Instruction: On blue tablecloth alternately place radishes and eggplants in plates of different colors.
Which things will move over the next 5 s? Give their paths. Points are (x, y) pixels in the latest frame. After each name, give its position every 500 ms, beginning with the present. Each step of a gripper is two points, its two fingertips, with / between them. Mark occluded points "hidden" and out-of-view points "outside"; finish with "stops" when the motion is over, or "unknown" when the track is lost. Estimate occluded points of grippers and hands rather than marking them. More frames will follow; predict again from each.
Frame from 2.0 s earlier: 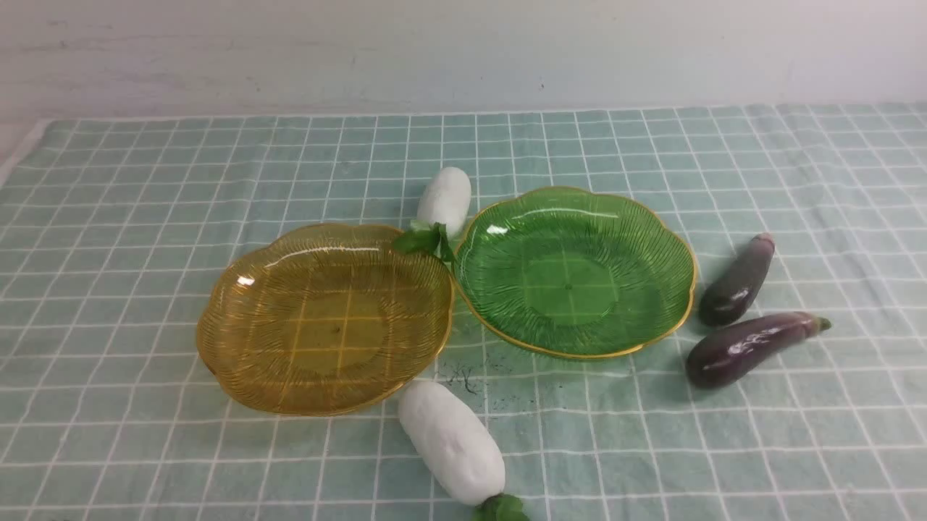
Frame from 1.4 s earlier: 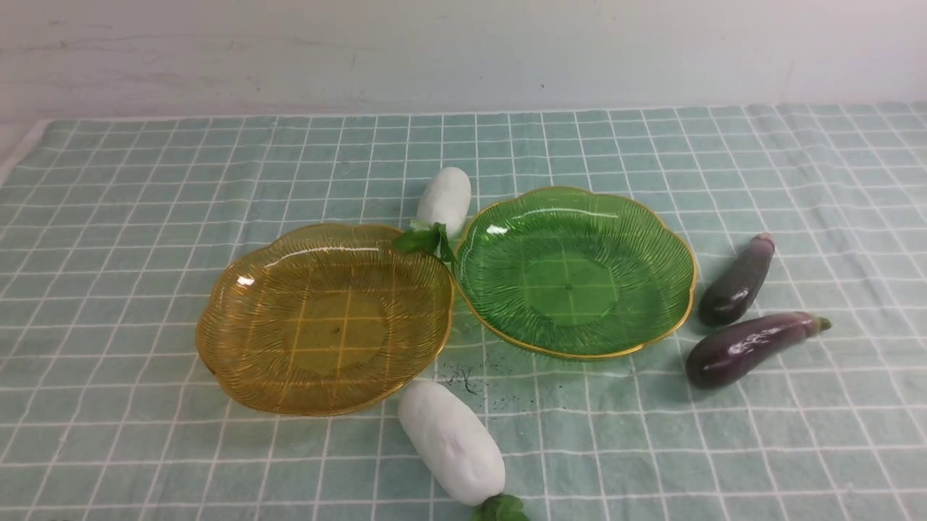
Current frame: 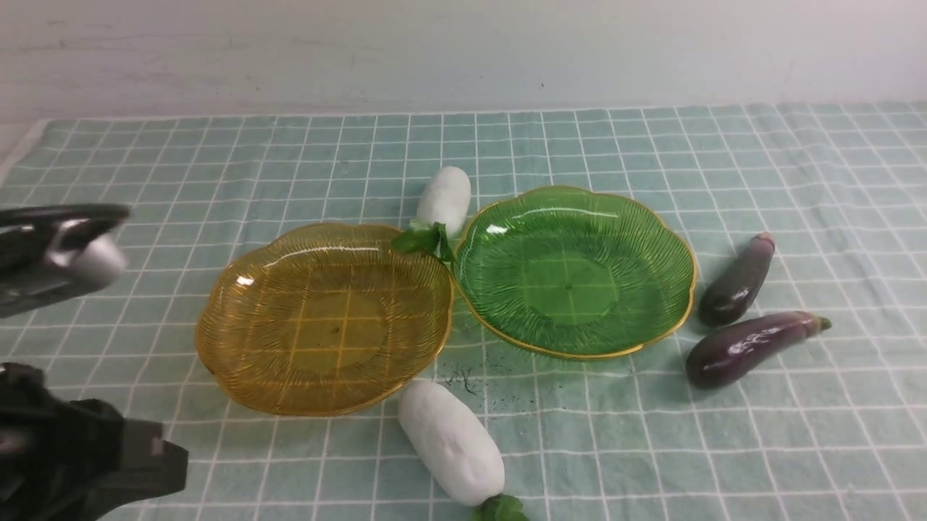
white radish with leaves: (455, 447) (455, 447) (455, 447) (457, 447) (461, 450) (435, 431) (335, 308) (307, 333) (326, 325) stops
robot's left gripper: (174, 471)/(174, 471) (322, 434)/(322, 434) (443, 433)/(494, 435) (422, 444)/(505, 430) (429, 450)/(493, 438) (435, 464)/(496, 468) (303, 272)/(362, 279) (295, 307)/(344, 320) (303, 223)/(362, 234) (424, 137)/(426, 137) (419, 162)/(471, 170)
robot's right gripper: outside outside outside (917, 386)/(917, 386) (914, 387)/(914, 387) (912, 398)/(912, 398) (909, 418)/(909, 418) (908, 425)/(908, 425) (908, 425)/(908, 425) (908, 427)/(908, 427) (907, 450)/(907, 450)

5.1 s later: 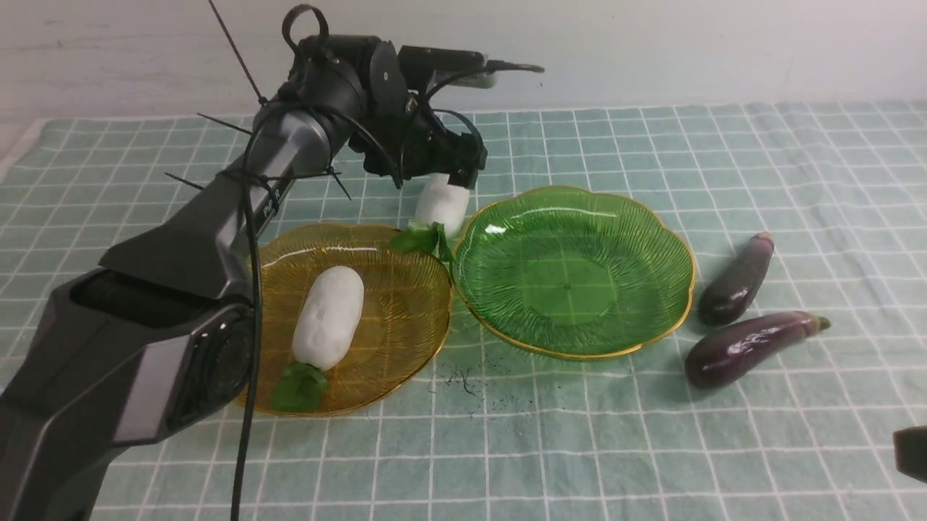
white radish with leaves: (440, 208) (436, 198) (429, 151) (284, 187) (239, 267) (255, 325) (263, 333) stops
robot's left gripper: (417, 172)/(473, 181) (423, 201)/(471, 207) (422, 145)/(466, 148) (301, 45)/(358, 48) (218, 290)/(275, 293) (239, 311)/(302, 314) (249, 252)/(267, 254) (303, 257)/(303, 257) stops
robot's right gripper: (907, 450)/(907, 450) (907, 456)/(907, 456) (906, 460)/(906, 460) (896, 456)/(896, 456) (895, 448)/(895, 448) outside outside (811, 308)/(851, 332) (752, 323)/(818, 369) (735, 308)/(795, 354) (751, 334)/(785, 357)

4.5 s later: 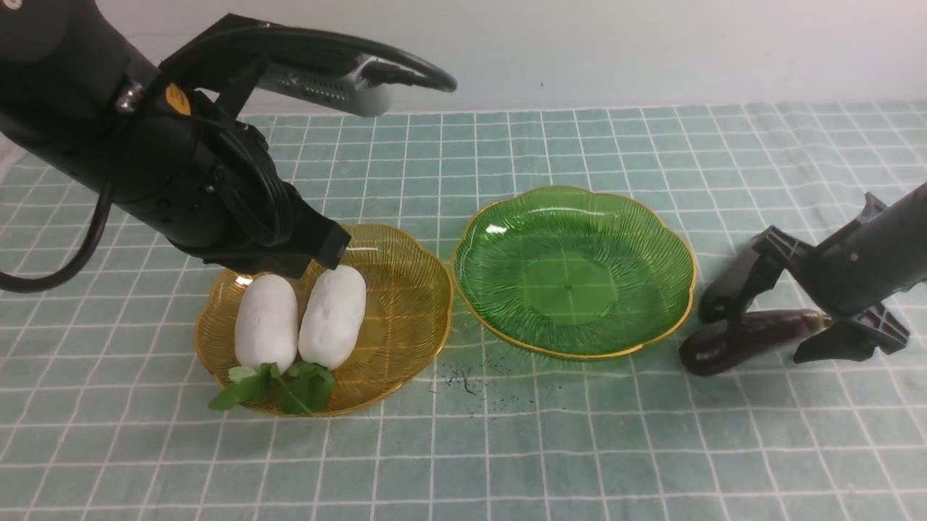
purple eggplant with green stem: (749, 339) (762, 356) (766, 350) (712, 265) (588, 263) (552, 264) (544, 263) stops
dark purple eggplant: (739, 281) (744, 278) (749, 277) (750, 278) (750, 278) (750, 278) (750, 278) (750, 278) (751, 280) (760, 257) (687, 209)
robot's left gripper: (298, 262)/(298, 262) (298, 262)/(298, 262) (298, 262)/(298, 262) (298, 262)/(298, 262) (297, 265)/(297, 265) (297, 265)/(297, 265) (294, 272)/(294, 272) (293, 274)/(293, 274) (294, 274)/(294, 274) (294, 274)/(294, 274) (286, 279)/(286, 279)
robot's right gripper: (735, 308)/(795, 354) (751, 334)/(785, 357) (772, 356)/(811, 371) (674, 225)/(709, 235) (582, 234)/(618, 246) (613, 157)/(656, 170) (850, 211)/(855, 213) (750, 235)/(804, 276) (738, 249)/(792, 289) (753, 262)/(779, 279) (699, 111)/(731, 123)

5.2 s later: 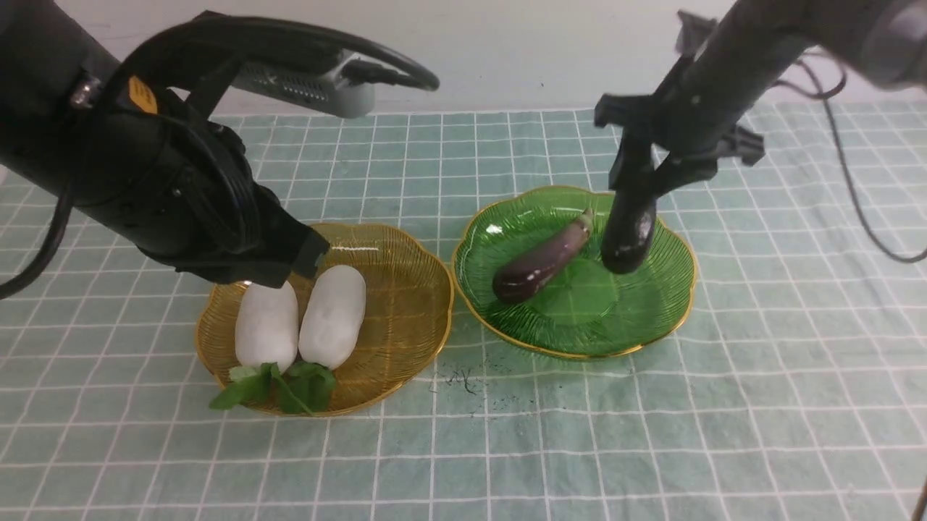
dark purple eggplant: (632, 217) (615, 276) (612, 288) stops
robot's left gripper: (280, 271)/(280, 271) (246, 266)/(246, 266) (190, 240)/(190, 240) (76, 161)/(76, 161) (41, 161)/(41, 161) outside outside outside outside stops
robot's right gripper: (620, 181)/(652, 188) (591, 240)/(640, 251) (698, 24)/(707, 25) outside outside outside stops

